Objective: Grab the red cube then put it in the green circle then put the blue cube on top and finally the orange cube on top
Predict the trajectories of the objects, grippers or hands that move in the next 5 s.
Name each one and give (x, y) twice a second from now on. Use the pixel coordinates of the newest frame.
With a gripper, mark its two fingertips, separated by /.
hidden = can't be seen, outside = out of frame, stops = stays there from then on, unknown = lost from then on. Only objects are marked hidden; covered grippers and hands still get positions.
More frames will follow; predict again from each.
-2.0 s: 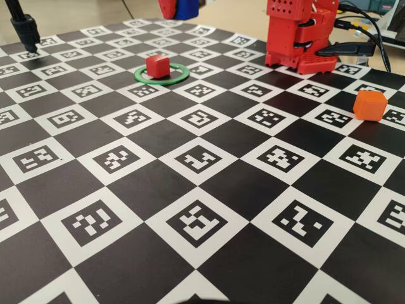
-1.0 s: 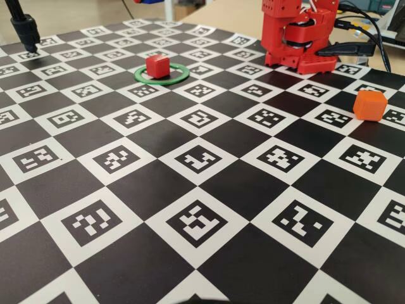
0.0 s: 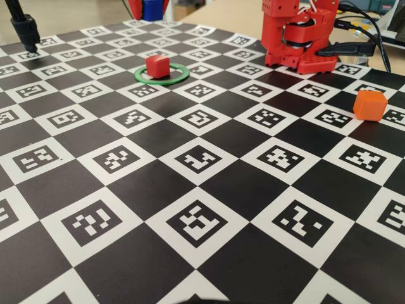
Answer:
blue cube: (153, 9) (149, 16) (154, 24) (161, 32) (164, 38) (160, 35) (155, 35) (152, 36) (155, 38) (157, 41) (159, 43)
red robot gripper: (138, 20)/(163, 14) (135, 25)/(159, 19) (140, 34)/(164, 27) (148, 43)/(171, 36) (151, 48)/(174, 40) (147, 46)/(170, 38) (142, 46)/(166, 38) (139, 46)/(163, 39) (142, 48)/(165, 42) (144, 51)/(167, 44) (147, 54)/(169, 47)

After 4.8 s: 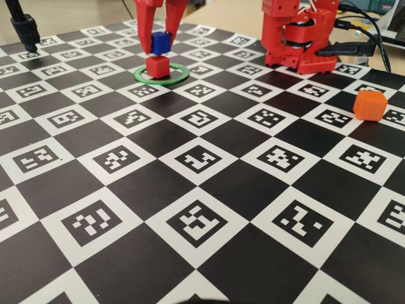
red robot gripper: (147, 53)/(170, 46) (145, 54)/(168, 47) (145, 56)/(168, 49) (147, 58)/(170, 51) (142, 54)/(170, 49) (134, 48)/(169, 45) (125, 42)/(169, 41) (123, 24)/(174, 25) (172, 6)/(202, 7) outside (263, 4)/(277, 0)

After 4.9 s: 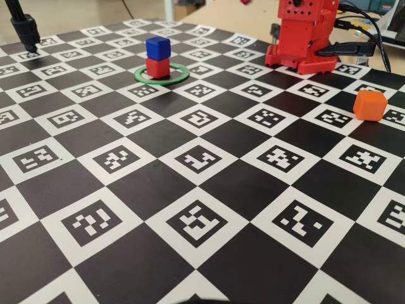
red robot gripper: (245, 4)/(261, 0) (335, 7)/(341, 2) (371, 27)/(374, 18) (373, 59)/(375, 43) (374, 90)/(377, 67) (373, 106)/(376, 80) (370, 110)/(374, 85) (365, 120)/(371, 94) (362, 123)/(369, 97) (363, 126)/(367, 99) (368, 128)/(366, 100)

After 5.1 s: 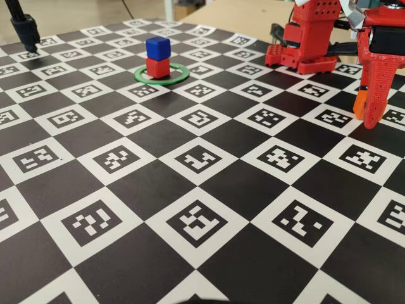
orange cube: (370, 106) (370, 106) (370, 106) (368, 103) (372, 92) (365, 63) (302, 22) hidden hidden hidden hidden
red robot gripper: (369, 129)/(365, 100) (376, 130)/(363, 101) (377, 130)/(363, 101) (371, 118)/(364, 99) (376, 109)/(369, 89) (368, 79)/(364, 62) (298, 35)/(307, 24) outside outside outside outside

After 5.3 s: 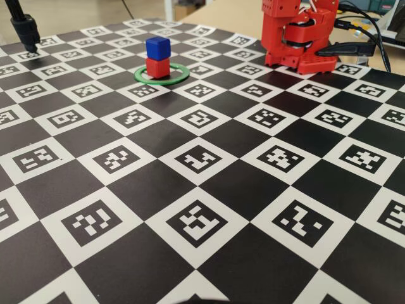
orange cube: hidden (151, 0) (153, 2) (151, 5) (157, 12) (158, 14) (158, 16) (159, 18) (156, 20) (157, 23) (158, 24)
red robot gripper: outside outside (140, 10)/(164, 5) (139, 13)/(162, 9) (145, 20)/(167, 15) (145, 23)/(168, 18) (146, 26)/(169, 20) (146, 28)/(170, 22) (143, 30)/(167, 24) (145, 33)/(168, 27) (146, 34)/(168, 28)

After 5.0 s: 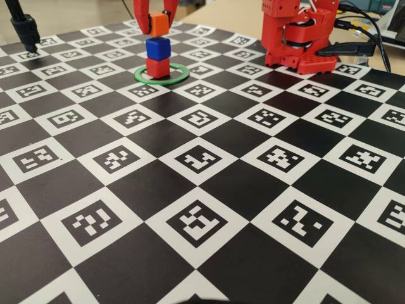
red robot gripper: (146, 34)/(168, 28) (147, 36)/(169, 30) (147, 38)/(169, 32) (147, 39)/(169, 33) (141, 41)/(170, 34) (136, 32)/(177, 27) outside (220, 20)/(223, 20) (214, 34)/(218, 34) (220, 54)/(221, 53) (235, 70)/(232, 70)

